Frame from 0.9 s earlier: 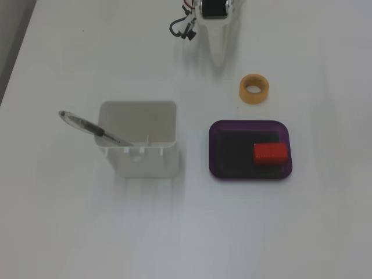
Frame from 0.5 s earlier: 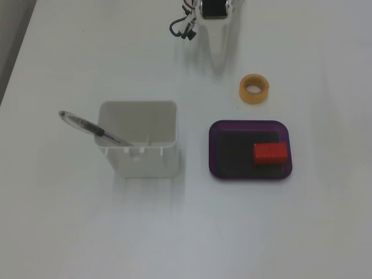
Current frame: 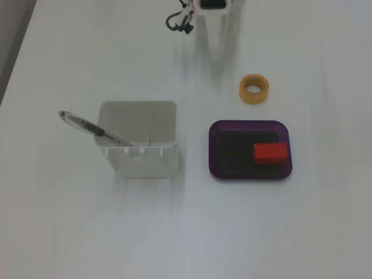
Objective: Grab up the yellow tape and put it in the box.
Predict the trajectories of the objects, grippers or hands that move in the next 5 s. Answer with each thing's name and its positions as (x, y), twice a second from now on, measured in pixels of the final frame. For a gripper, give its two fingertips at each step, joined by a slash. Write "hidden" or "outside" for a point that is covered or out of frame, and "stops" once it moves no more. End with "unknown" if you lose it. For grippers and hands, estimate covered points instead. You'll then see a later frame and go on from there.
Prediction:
yellow tape roll: (254, 89) (254, 89) (254, 89) (254, 89) (254, 89) (255, 88) (256, 88) (242, 110) (230, 128) (231, 133) (231, 146)
gripper: (213, 50)/(213, 50) (213, 55)/(213, 56) (240, 63)/(242, 73) (251, 59)/(256, 69) (251, 63)/(256, 73) (246, 66)/(250, 74) (256, 81)/(257, 81) (237, 103)/(237, 103) (233, 121)/(233, 121) (234, 121)/(234, 122) (248, 121)/(249, 127)

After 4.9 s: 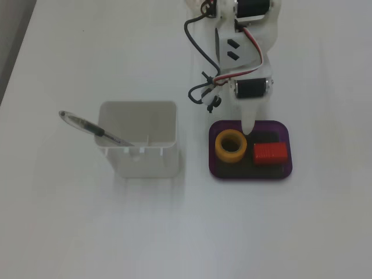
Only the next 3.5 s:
gripper: (247, 121)/(248, 126) (242, 98)/(243, 104) (237, 10)/(237, 7) (212, 58)/(211, 60) stops

